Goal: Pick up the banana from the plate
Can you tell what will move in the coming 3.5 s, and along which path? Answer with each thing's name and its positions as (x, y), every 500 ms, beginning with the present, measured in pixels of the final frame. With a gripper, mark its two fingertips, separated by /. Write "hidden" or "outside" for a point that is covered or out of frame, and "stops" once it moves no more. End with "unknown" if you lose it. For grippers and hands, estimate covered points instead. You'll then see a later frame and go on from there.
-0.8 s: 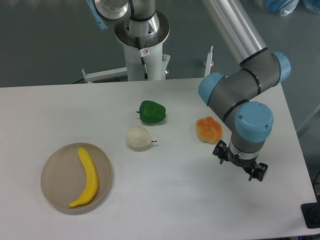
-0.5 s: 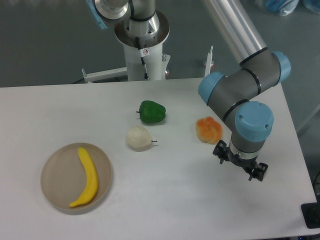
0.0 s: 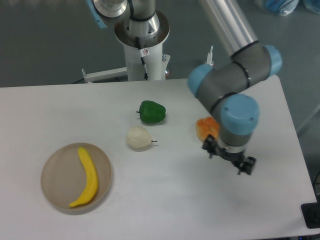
yellow banana: (89, 179) (89, 179) (89, 179) (89, 179) (93, 179) (113, 179) (132, 179) (147, 179)
gripper: (243, 172)/(217, 157) (192, 172)/(165, 160) (153, 171)/(126, 161) (115, 178)/(88, 172) (108, 179)/(82, 175) (98, 179)/(89, 178) (102, 177)/(97, 176) (176, 177)/(170, 176)

